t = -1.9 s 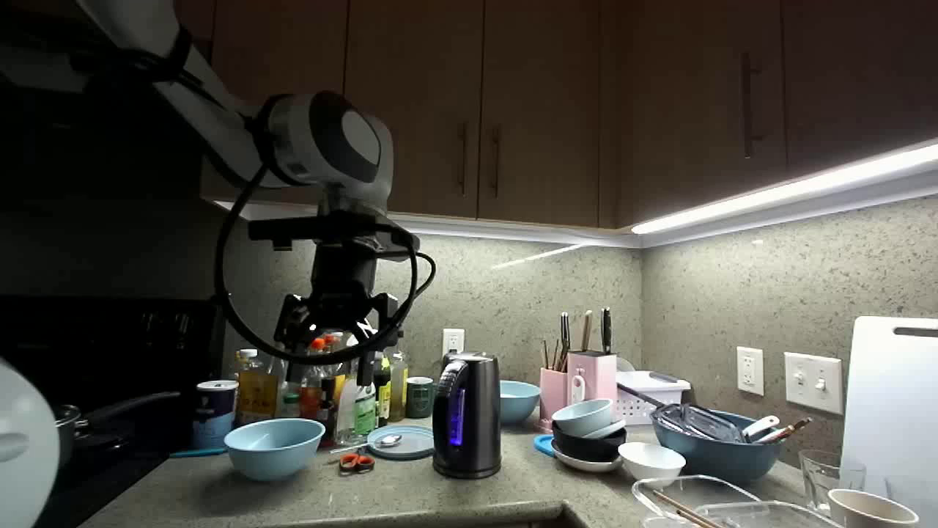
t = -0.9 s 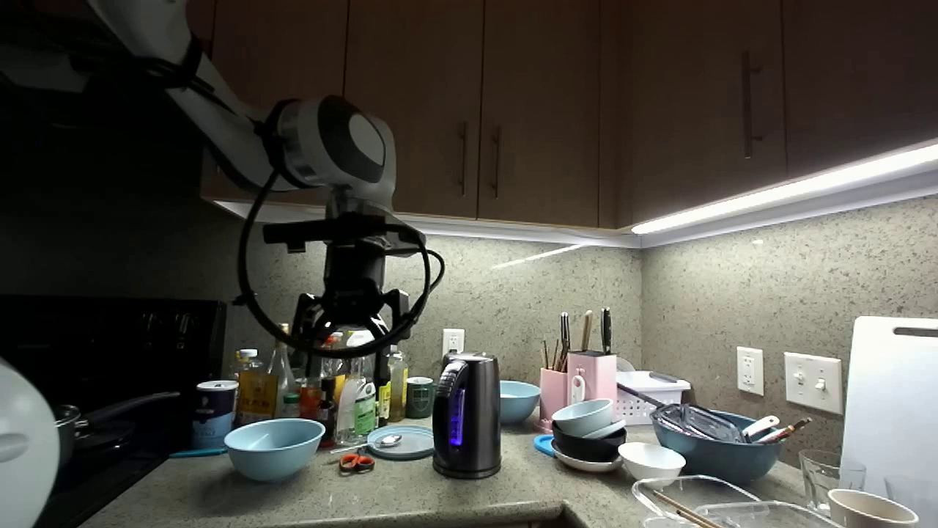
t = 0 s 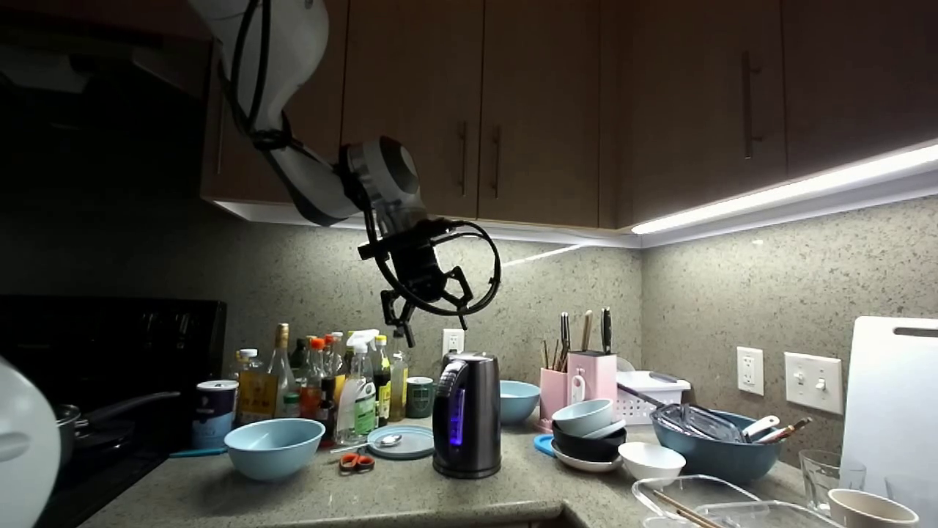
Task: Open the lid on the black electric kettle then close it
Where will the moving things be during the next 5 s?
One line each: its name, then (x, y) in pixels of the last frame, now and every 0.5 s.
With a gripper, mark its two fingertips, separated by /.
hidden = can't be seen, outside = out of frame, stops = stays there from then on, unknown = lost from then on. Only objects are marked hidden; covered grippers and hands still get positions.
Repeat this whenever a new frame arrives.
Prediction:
gripper: (464, 330)/(416, 346) (447, 351)/(404, 355) (452, 355)/(415, 357) (476, 360)/(442, 361) (482, 363)/(449, 363) (495, 362)/(461, 363) (492, 365)/(459, 366) (489, 371)/(457, 370) (484, 384)/(453, 381) stops

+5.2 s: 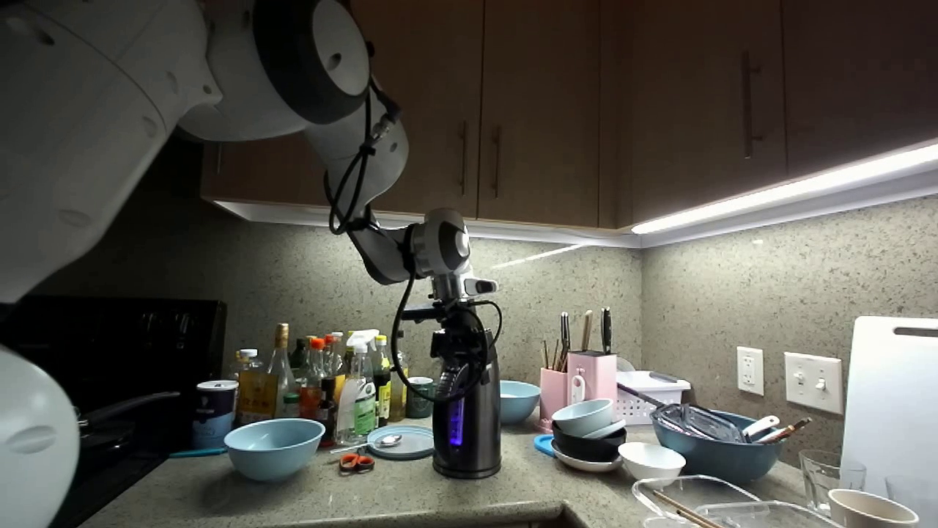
gripper: (484, 384)/(453, 381) (468, 355)/(440, 354) (445, 319)/(418, 323) (442, 319)/(415, 323) (459, 328)/(432, 330) (497, 329)/(470, 331) (496, 331)/(470, 331) (493, 348)/(469, 345) (496, 355)/(472, 352) (497, 363)/(473, 360) (500, 362)/(475, 361)

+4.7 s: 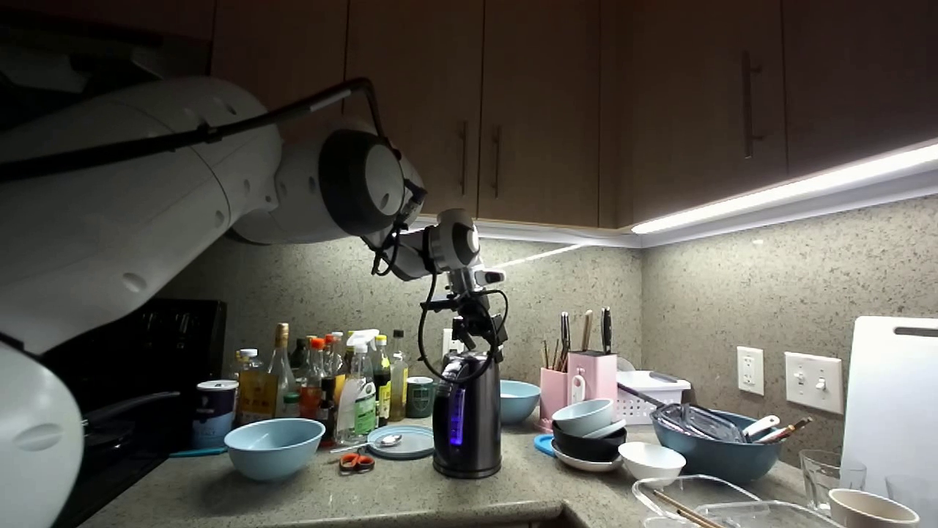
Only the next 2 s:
gripper: (498, 362)/(473, 360) (504, 362)/(478, 361) (511, 364)/(485, 362) (506, 342)/(480, 342) (491, 305)/(466, 307)

